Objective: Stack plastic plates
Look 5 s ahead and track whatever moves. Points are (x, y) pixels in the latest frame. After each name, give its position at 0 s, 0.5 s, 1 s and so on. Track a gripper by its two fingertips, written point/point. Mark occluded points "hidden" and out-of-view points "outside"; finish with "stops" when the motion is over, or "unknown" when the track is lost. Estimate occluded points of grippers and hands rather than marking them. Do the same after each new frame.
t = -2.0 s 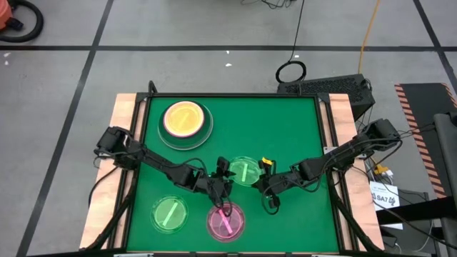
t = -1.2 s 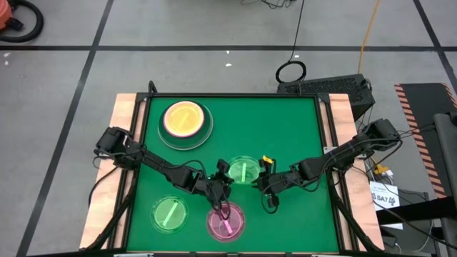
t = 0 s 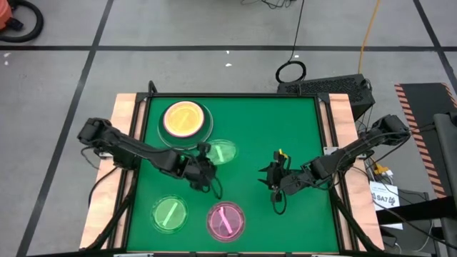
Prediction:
translucent green plastic plate: (220, 152) (199, 138) (187, 127) (185, 121) stops
translucent pink plastic plate: (226, 221) (226, 221) (226, 221) (226, 221) (226, 221) (226, 221) (226, 221) (226, 221) (226, 221) (227, 217) (229, 212)
robot's left gripper: (212, 163)/(212, 163) (195, 151)/(195, 151) (183, 132)/(183, 133) (183, 126)/(183, 127) (183, 125)/(184, 127) (183, 123)/(186, 130) (205, 149)/(206, 157) (206, 182)/(205, 191) (202, 196)/(200, 205) (200, 200)/(199, 209) (201, 201)/(200, 210)
robot's right gripper: (257, 179)/(258, 172) (258, 179)/(258, 172) (258, 179)/(258, 172) (258, 179)/(258, 172) (258, 179)/(258, 172) (258, 179)/(258, 172) (258, 182)/(258, 175) (256, 212)/(253, 204) (248, 235)/(245, 227) (242, 234)/(238, 227) (239, 227)/(239, 226)

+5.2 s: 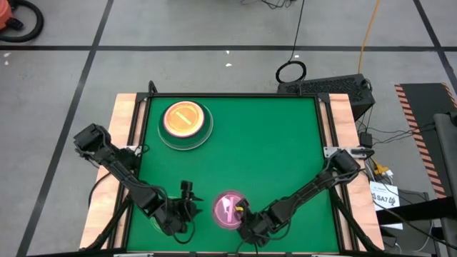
translucent pink plastic plate: (230, 210) (230, 206) (230, 204) (229, 203) (229, 203) (229, 197) (224, 180) (209, 156) (193, 131) (186, 119) (185, 118)
robot's left gripper: (203, 201)/(202, 210) (210, 213)/(207, 221) (215, 210)/(213, 216) (215, 211)/(214, 213) (215, 212)/(214, 212) (215, 208)/(215, 208) (217, 191)/(216, 191) (203, 157)/(203, 157) (188, 139)/(188, 139) (185, 135)/(185, 135) (182, 129)/(182, 129)
robot's right gripper: (239, 226)/(239, 226) (237, 222)/(237, 222) (236, 220)/(236, 220) (236, 220)/(236, 220) (236, 222)/(235, 217) (246, 214)/(245, 203) (256, 218)/(255, 208) (259, 216)/(258, 206) stops

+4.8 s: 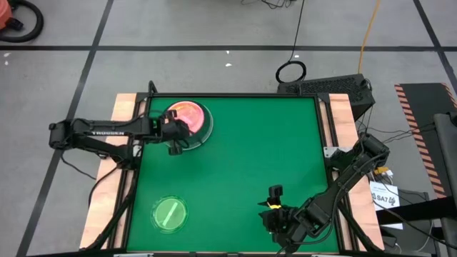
robot's left gripper: (183, 131)/(183, 131) (181, 127)/(181, 127) (179, 122)/(180, 125) (182, 121)/(183, 125) (186, 119)/(190, 127) (188, 129)/(191, 138) (186, 129)/(187, 132) (190, 134)/(191, 137) (193, 168)/(193, 172) (183, 195)/(183, 198) (176, 208)/(175, 212)

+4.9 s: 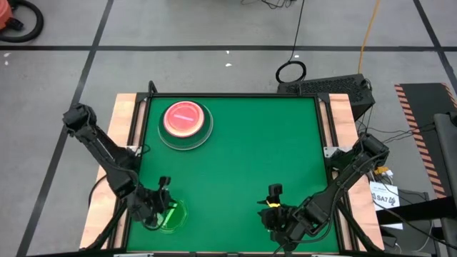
translucent green plastic plate: (169, 214) (169, 214) (169, 214) (169, 214) (169, 212) (168, 211) (175, 219) (179, 224) stops
robot's left gripper: (177, 205)/(176, 208) (175, 218)/(174, 221) (180, 204)/(177, 213) (176, 193)/(175, 199) (173, 189)/(173, 195) (174, 195)/(174, 195) (183, 199)/(183, 199) (178, 220)/(176, 225) (172, 232)/(168, 241) (167, 251)/outside (172, 242)/(169, 249)

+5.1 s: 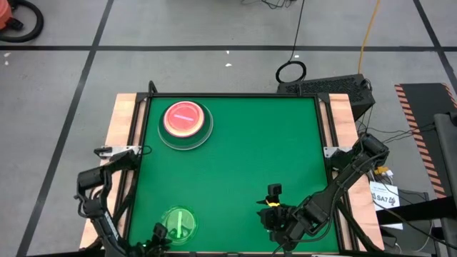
translucent green plastic plate: (179, 225) (179, 224) (179, 223) (191, 218) (197, 187) (191, 148) (183, 122) (183, 119) stops
robot's left gripper: (172, 242)/(169, 248) (170, 239)/(168, 244) (170, 240)/(170, 240) (181, 236)/(181, 236) (191, 213)/(191, 213) (187, 157)/(187, 157) (184, 132)/(184, 132) (185, 128)/(185, 128) (186, 125)/(188, 129) (189, 125)/(191, 130) (192, 122)/(194, 127)
robot's right gripper: (256, 213)/(256, 204) (256, 213)/(256, 204) (256, 213)/(256, 204) (256, 213)/(256, 204) (256, 213)/(256, 204) (256, 213)/(256, 204) (256, 212)/(255, 202) (256, 212)/(256, 203) (256, 212)/(256, 203) (256, 201)/(257, 193) (253, 201)/(254, 192)

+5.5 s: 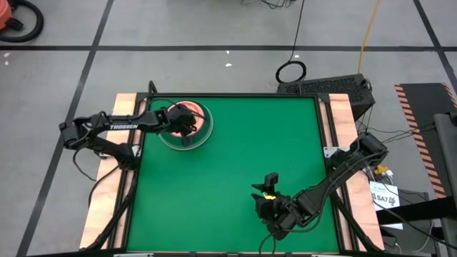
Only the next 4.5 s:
robot's left gripper: (192, 124)/(193, 128) (203, 132)/(204, 135) (210, 155)/(210, 156) (199, 159)/(199, 159) (190, 156)/(190, 156) (187, 154)/(187, 155) (184, 155)/(184, 155) (179, 155)/(179, 155) stops
robot's right gripper: (251, 194)/(251, 186) (251, 190)/(252, 183) (262, 174)/(262, 174) (270, 166)/(270, 166) (274, 159)/(274, 159) (277, 157)/(277, 157) (280, 156)/(280, 156) (283, 156)/(283, 156) stops

